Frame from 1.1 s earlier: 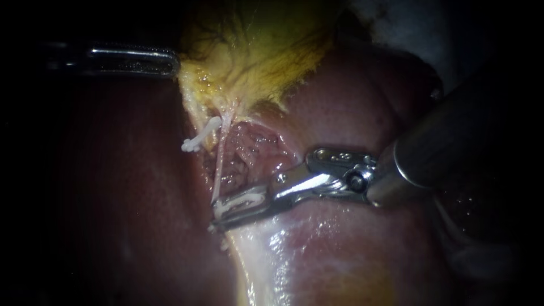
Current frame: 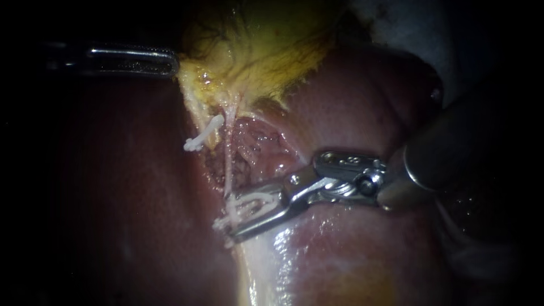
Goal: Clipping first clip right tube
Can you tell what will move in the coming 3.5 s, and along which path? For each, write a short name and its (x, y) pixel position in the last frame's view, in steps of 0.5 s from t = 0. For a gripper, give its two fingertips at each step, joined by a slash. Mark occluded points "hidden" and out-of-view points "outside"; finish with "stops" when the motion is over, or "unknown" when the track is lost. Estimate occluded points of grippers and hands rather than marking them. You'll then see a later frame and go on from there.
white surgical clip: (253, 208) (288, 206) (283, 206) (268, 206) (253, 207) (250, 219) (246, 232) (243, 230)
thin pink tube: (230, 163) (241, 165) (243, 166) (243, 165) (243, 165) (242, 168) (241, 170) (240, 172)
right gripper: (230, 196)/(230, 241) (262, 194)/(268, 236) (257, 194)/(265, 235) (243, 195)/(252, 235) (230, 196)/(239, 235) (223, 211)/(233, 247) (216, 226)/(228, 259) (211, 231)/(216, 250)

